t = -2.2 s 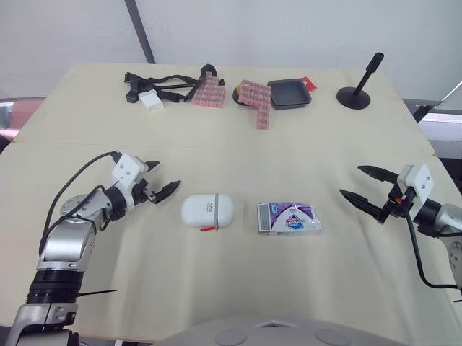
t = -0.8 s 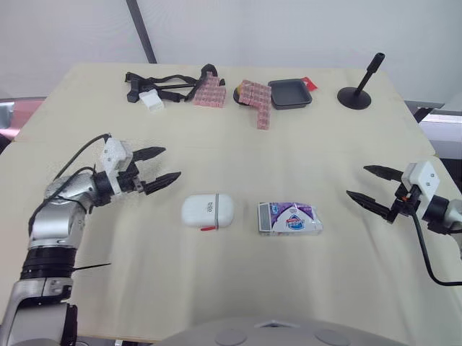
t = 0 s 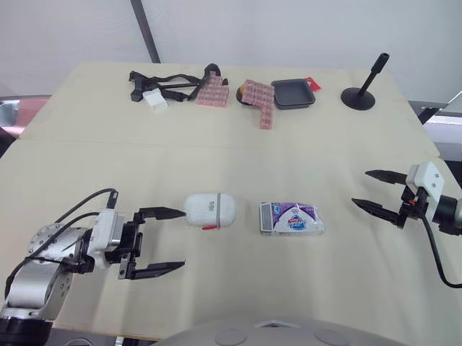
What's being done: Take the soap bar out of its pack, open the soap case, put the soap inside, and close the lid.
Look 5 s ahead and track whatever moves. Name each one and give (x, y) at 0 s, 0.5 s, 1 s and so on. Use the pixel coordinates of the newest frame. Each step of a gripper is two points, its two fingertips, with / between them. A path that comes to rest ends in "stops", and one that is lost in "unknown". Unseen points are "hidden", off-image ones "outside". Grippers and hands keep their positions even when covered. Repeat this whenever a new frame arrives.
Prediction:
purple and white soap pack: (289, 218) (289, 218) (289, 218) (289, 218) (289, 218) (289, 218) (287, 217) (288, 214) (307, 211) (322, 215) (346, 198)
green soap bar: hidden hidden hidden hidden hidden hidden hidden (276, 215) (289, 212) (292, 211) (294, 211)
left gripper: (186, 214)/(185, 262) (186, 218)/(191, 265) (190, 222)/(195, 270) (195, 226)/(200, 275) (198, 227)/(203, 277) (200, 226)/(206, 275) (201, 226)/(209, 274) (202, 225)/(209, 273) stops
right gripper: (365, 172)/(352, 199) (343, 182)/(345, 219) (327, 189)/(330, 226) (310, 196)/(314, 233) (302, 198)/(306, 235) (299, 199)/(302, 236) (300, 202)/(301, 232) (307, 203)/(306, 226) (326, 199)/(326, 221) (342, 203)/(342, 226) (365, 195)/(359, 211)

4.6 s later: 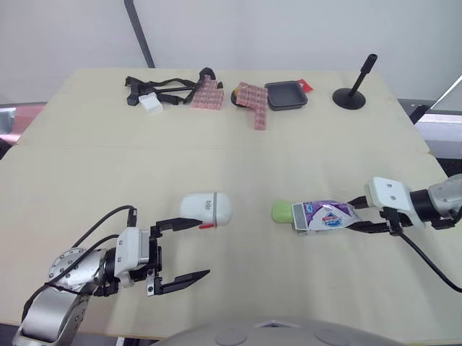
purple and white soap pack: (326, 216) (351, 194) (377, 172) (383, 172) (384, 177) stops
left gripper: (203, 222)/(210, 270) (204, 222)/(211, 271) (205, 223)/(211, 271) (206, 222)/(212, 270) (206, 220)/(213, 268) (205, 212)/(213, 258) (200, 196)/(204, 237) (198, 189)/(199, 225) (200, 191)/(200, 226) (202, 193)/(200, 229) (205, 194)/(202, 230)
right gripper: (345, 204)/(345, 227) (370, 192)/(362, 207) (394, 180)/(379, 187) (401, 176)/(382, 183) (404, 174)/(380, 183) (380, 163)/(357, 185) (342, 187)/(333, 222) (324, 209)/(323, 249) (325, 211)/(323, 250) (326, 212)/(325, 251) (328, 215)/(326, 254)

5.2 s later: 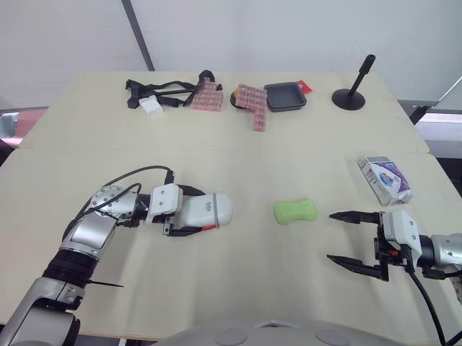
purple and white soap pack: (384, 180) (384, 180) (386, 181) (395, 186) (395, 186) (395, 186) (396, 187) (398, 187) (398, 187) hidden hidden
white soap case body: (200, 211) (203, 207) (219, 197) (239, 197) (244, 196) stops
white soap case lid: (224, 210) (228, 206) (245, 196) (267, 196) (272, 195) (272, 193) (282, 194) (329, 198) (376, 202) (367, 202) (361, 201)
left gripper: (206, 194)/(203, 229) (207, 191)/(206, 224) (224, 180)/(225, 214) (244, 178)/(244, 214) (249, 176)/(249, 213) stops
right gripper: (328, 216)/(326, 255) (327, 211)/(324, 249) (313, 189)/(307, 214) (290, 195)/(279, 202) (275, 192)/(265, 195) (271, 193)/(266, 193) (281, 194)/(276, 194) (329, 196)/(323, 200) (376, 198)/(369, 209) (368, 197)/(360, 207) (363, 194)/(351, 207)

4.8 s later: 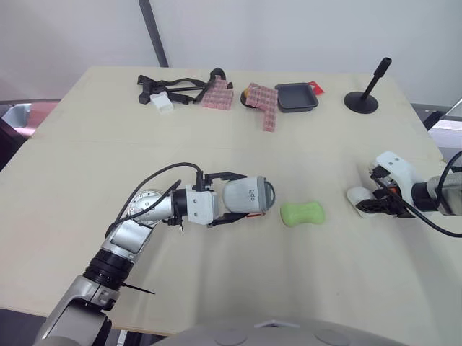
white soap case body: (245, 195) (246, 195) (242, 191) (237, 190) (235, 200) (239, 207) (240, 203) (237, 203) (225, 202) (211, 198) (210, 200)
grey ribbed soap tray: (252, 195) (253, 195) (248, 191) (242, 190) (241, 200) (245, 208) (249, 206) (255, 208) stops
left gripper: (248, 177)/(250, 213) (248, 177)/(250, 213) (244, 173)/(246, 209) (239, 173)/(241, 208) (237, 183)/(237, 217) (241, 191)/(237, 223) (241, 188)/(237, 219) (238, 188)/(233, 218) (227, 186)/(221, 217) (215, 183)/(208, 214) (213, 185)/(211, 220)
right gripper: (363, 196)/(355, 206) (363, 190)/(346, 209) (341, 209)/(330, 241) (324, 220)/(316, 260) (320, 221)/(311, 260) (320, 221)/(310, 260) (320, 223)/(310, 261) (320, 224)/(310, 262) (320, 224)/(310, 262) (321, 222)/(312, 259) (321, 217)/(314, 255)

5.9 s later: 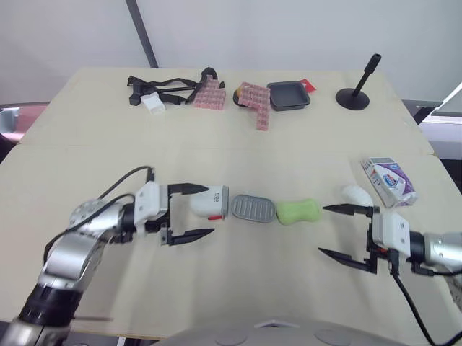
green soap bar: (298, 211) (298, 211) (295, 212) (295, 212) (295, 212) (284, 201) (262, 190) (254, 199) (255, 202) stops
left gripper: (209, 189)/(214, 229) (193, 228)/(202, 274) (192, 231)/(201, 278) (171, 216)/(178, 259) (168, 219)/(175, 262) (166, 217)/(173, 260) (166, 211)/(175, 251) (171, 202)/(181, 241) (177, 199)/(187, 238) (184, 194)/(193, 234) (193, 185)/(195, 224)
right gripper: (322, 208)/(318, 248) (298, 183)/(300, 221) (291, 190)/(296, 225) (287, 194)/(290, 228) (288, 202)/(289, 222) (277, 190)/(278, 210) (256, 180)/(256, 199) (249, 187)/(247, 208) (249, 185)/(246, 214) (261, 184)/(255, 217) (286, 196)/(276, 230)

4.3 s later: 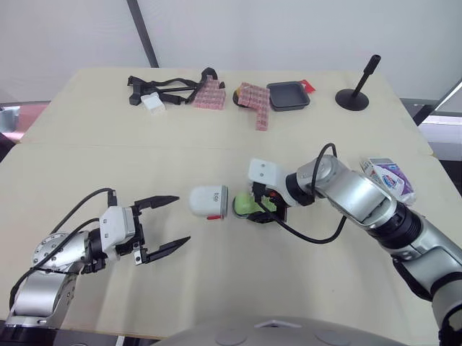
left gripper: (180, 197)/(191, 236) (189, 190)/(196, 230) (199, 178)/(194, 215) (209, 179)/(203, 212) (214, 181)/(208, 213) (215, 181)/(210, 212) (215, 182)/(210, 214) stops
right gripper: (250, 185)/(246, 218) (279, 184)/(269, 216) (298, 215)/(286, 252) (296, 218)/(282, 255) (297, 217)/(283, 255) (296, 215)/(283, 252) (281, 202)/(271, 238) (265, 190)/(259, 223) (259, 187)/(254, 219) (258, 190)/(254, 222) (258, 192)/(253, 224)

